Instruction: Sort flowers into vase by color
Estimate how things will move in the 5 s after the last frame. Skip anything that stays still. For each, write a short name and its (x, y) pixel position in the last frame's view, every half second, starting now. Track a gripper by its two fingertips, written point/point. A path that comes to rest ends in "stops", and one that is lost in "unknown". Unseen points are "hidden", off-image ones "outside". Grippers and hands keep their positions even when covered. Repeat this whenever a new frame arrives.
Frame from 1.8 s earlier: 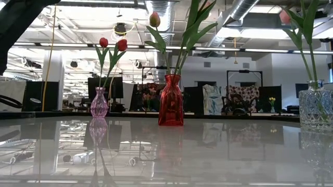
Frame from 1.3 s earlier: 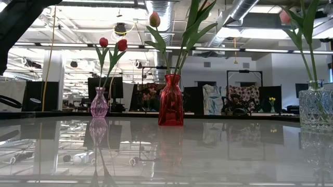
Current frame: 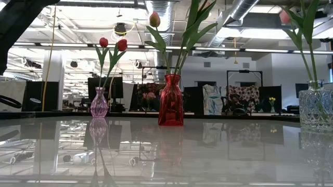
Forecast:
pink tulip: hidden hidden hidden hidden hidden hidden hidden hidden (317, 20) (316, 28) (320, 29)
robot's right gripper: outside outside outside outside outside outside outside outside (301, 2)/(300, 3) (299, 9)/(299, 10) (303, 5)/(303, 6)

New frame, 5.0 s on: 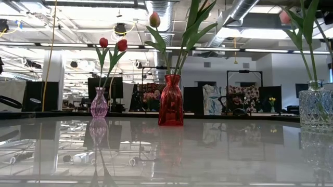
pink tulip: (320, 29) (316, 29) (307, 30) (301, 31) (303, 30) (310, 24) (321, 20) (323, 24) (317, 28) (314, 26) (313, 24)
robot's right gripper: (303, 5)/(303, 6) (302, 6)/(301, 6) (295, 1)/(295, 1) (287, 19)/(287, 19) (288, 18)/(287, 19) (293, 6)/(293, 7) outside (310, 9)/(310, 10) (308, 20)/(309, 20) (303, 12)/(304, 12) (303, 5)/(303, 5)

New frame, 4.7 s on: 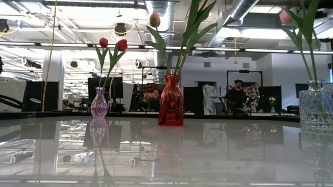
pink tulip: (313, 25) (313, 23) (305, 23) (299, 28) (297, 35) (296, 37) (291, 40) (286, 42) (288, 41) (290, 40) (292, 39)
pink tulip: (302, 51) (302, 51) (302, 51) (302, 51) (302, 51) (302, 51) (302, 52) (302, 53) (306, 52) (309, 50) (311, 49)
tall leafy tulip: (311, 42) (311, 42) (311, 42) (311, 42) (311, 42) (311, 42) (311, 42) (312, 42) (314, 41) (317, 40) (321, 39)
clear cut-glass vase: (317, 106) (317, 106) (317, 106) (317, 106) (317, 106) (317, 106) (317, 106) (317, 106) (321, 106) (323, 106) (325, 106)
robot's right gripper: (299, 8)/(299, 9) (303, 3)/(303, 4) (295, 3)/(294, 4) (286, 12)/(286, 13) (282, 22)/(282, 22) (282, 19)/(282, 20) (278, 32)/(278, 33) (277, 42)/(277, 42) (280, 43)/(280, 43) (285, 44)/(285, 45) (290, 42)/(289, 44)

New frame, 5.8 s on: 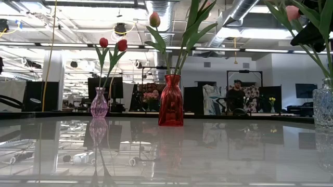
robot's left gripper: outside outside outside (256, 3)/outside (252, 4)/outside (254, 3)/outside (255, 4)/outside (256, 5)/outside outside outside outside
robot's right gripper: (293, 43)/(293, 45) (293, 42)/(292, 45) (293, 43)/(292, 45) (293, 43)/(292, 45) (292, 41)/(291, 43) (295, 39)/(292, 44) (302, 34)/(296, 45) (319, 16)/(311, 28) outside/(315, 2) outside outside

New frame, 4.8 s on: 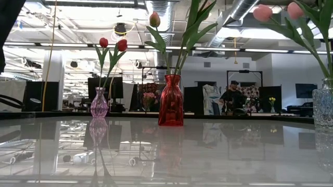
tall leafy tulip: (326, 37) (326, 37) (326, 37) (326, 37) (326, 37) (326, 37) (326, 37) (326, 37) (324, 38) (322, 38) (313, 39)
robot's right gripper: outside outside (326, 5)/(326, 5) outside (322, 36)/(322, 36) outside outside outside outside outside (307, 36)/(307, 36)

